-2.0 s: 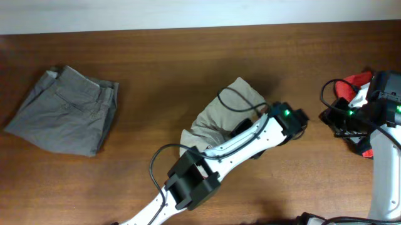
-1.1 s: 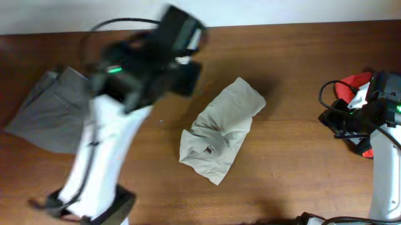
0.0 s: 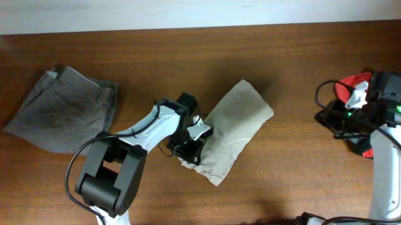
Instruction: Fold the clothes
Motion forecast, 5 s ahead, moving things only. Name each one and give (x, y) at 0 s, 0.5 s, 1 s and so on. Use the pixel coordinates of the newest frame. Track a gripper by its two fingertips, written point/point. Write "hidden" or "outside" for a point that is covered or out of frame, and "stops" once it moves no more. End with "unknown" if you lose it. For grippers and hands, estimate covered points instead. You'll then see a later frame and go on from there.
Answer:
beige shorts: (227, 133) (225, 132) (222, 131) (221, 131) (221, 131) (223, 128) (222, 127) (222, 127) (224, 128) (227, 127) (205, 96)
robot's left gripper: (194, 161)/(199, 164) (200, 146)/(205, 149) (195, 143)/(199, 146) (195, 136)/(198, 138) (201, 130)/(205, 133) (196, 156)/(199, 159) (195, 151)/(200, 154) (190, 101)/(211, 115) (203, 113)/(220, 121) (223, 122)/(224, 122) (192, 87)/(193, 87)
robot's right gripper: (315, 116)/(325, 124) (265, 96)/(265, 96) (230, 100)/(230, 100) (228, 90)/(228, 90) (226, 94)/(226, 94) (217, 111)/(217, 111) (214, 98)/(215, 98) (251, 96)/(267, 96) (263, 119)/(281, 117) (265, 122)/(281, 120) (265, 124)/(281, 122)

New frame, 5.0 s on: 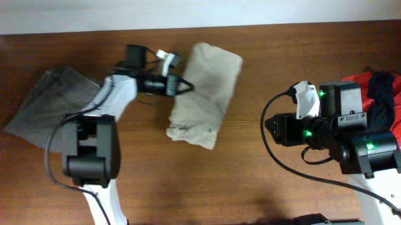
beige shorts: (205, 96) (104, 82) (63, 101) (67, 119) (70, 119) (65, 116) (60, 113) stops
robot's left gripper: (192, 87)/(193, 87) (93, 63)/(94, 62) (41, 115)/(41, 112) (57, 135)/(58, 131) (17, 117)/(25, 106) (100, 119)/(100, 119) (95, 111)/(95, 111) (59, 96)/(63, 93) (46, 120)/(46, 120) (39, 101)/(43, 97) (83, 112)/(85, 111)
robot's right gripper: (265, 124)/(281, 122) (266, 124)/(282, 123) (267, 124)/(283, 122) (267, 124)/(284, 122) (267, 120)/(286, 118) (267, 121)/(286, 119) (267, 123)/(286, 122) (268, 125)/(286, 124) (268, 129)/(287, 128) (269, 121)/(287, 119) (271, 124)/(290, 122)

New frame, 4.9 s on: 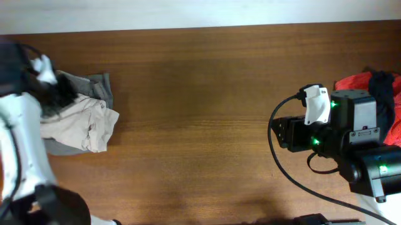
robot's left gripper: (71, 99)/(74, 97) (99, 134)/(103, 131) (55, 62)/(75, 61) (76, 87)/(119, 118) (78, 89)/(120, 121) (78, 89)/(120, 121) (79, 89)/(120, 121) (78, 89)/(120, 121) (78, 89)/(120, 121) (78, 89)/(120, 121) (88, 83)/(127, 117)
robot's right gripper: (271, 124)/(290, 121) (271, 124)/(290, 122) (278, 114)/(306, 106) (301, 137)/(344, 123) (292, 145)/(332, 127) (318, 136)/(369, 126) (287, 158)/(323, 151) (273, 162)/(304, 155) stops

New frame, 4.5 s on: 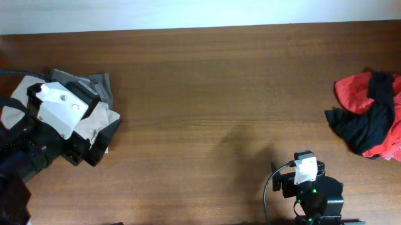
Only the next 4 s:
robot's left gripper: (78, 89)/(120, 121) (88, 83)/(127, 117) (143, 147)/(166, 177) (137, 152)/(161, 175) (129, 145)/(154, 163) stops

